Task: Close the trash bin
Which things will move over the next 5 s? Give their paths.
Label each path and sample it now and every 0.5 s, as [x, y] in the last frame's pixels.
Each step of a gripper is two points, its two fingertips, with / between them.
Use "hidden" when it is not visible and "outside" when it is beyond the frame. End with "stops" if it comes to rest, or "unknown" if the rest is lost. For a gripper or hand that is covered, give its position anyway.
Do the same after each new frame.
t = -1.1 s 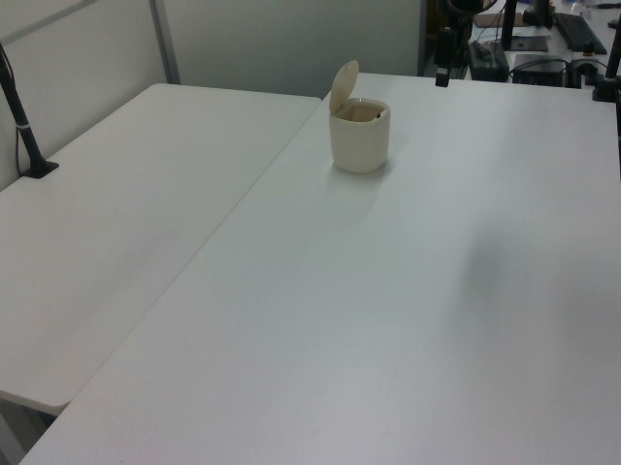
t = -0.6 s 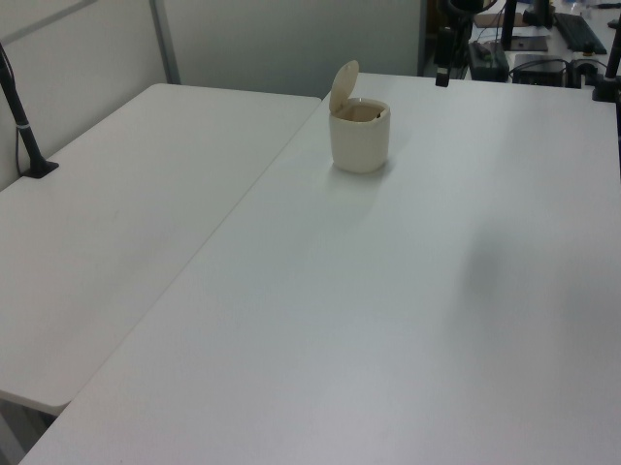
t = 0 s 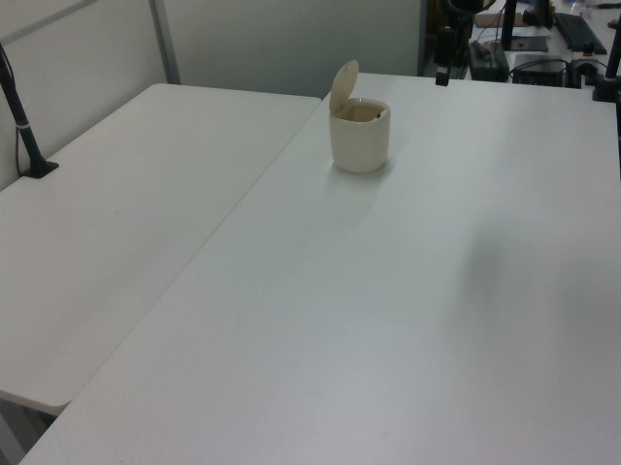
cream trash bin lid: [343, 86] [343, 86] [343, 86] [343, 86] [343, 86] [344, 86] [345, 87] [347, 88] [351, 91] [357, 99] [359, 110]
gripper: [455, 67]/[441, 85] [429, 57]/[407, 68] [398, 44]/[363, 37] [354, 29]/[352, 28] [341, 50]/[341, 49] [340, 63]/[340, 63] [341, 65]/[340, 65] [346, 65]/[346, 65] [350, 73]/[350, 73] [356, 96]/[355, 96] [361, 110]/[361, 110]

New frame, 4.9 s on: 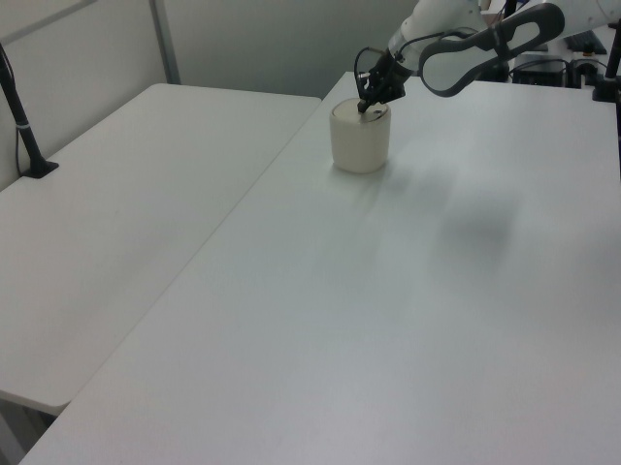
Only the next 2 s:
gripper: [360, 110]/[360, 110] [363, 112]/[362, 112] [365, 111]/[365, 111] [394, 72]/[393, 72] [443, 58]/[415, 59]

